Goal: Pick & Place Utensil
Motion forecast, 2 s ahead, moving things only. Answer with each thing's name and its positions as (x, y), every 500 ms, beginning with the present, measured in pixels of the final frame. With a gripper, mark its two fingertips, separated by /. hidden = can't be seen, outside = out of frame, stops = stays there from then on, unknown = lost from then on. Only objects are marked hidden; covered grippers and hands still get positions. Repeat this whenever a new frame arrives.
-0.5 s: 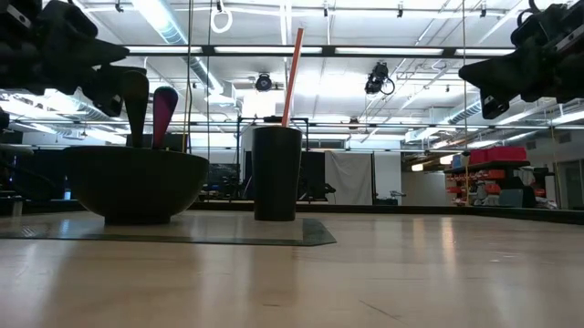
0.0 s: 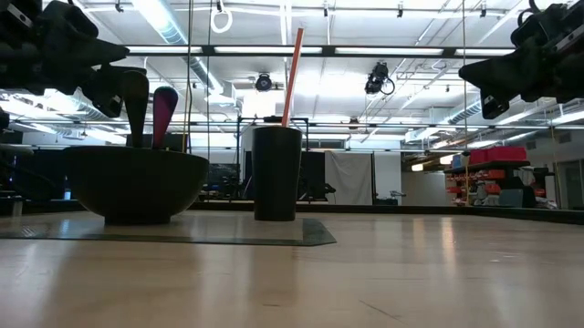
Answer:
robot's left gripper: (145, 75)/(129, 57) (146, 80)/(130, 62) (137, 74)/(117, 55) (117, 62)/(89, 36) (118, 62)/(90, 36)

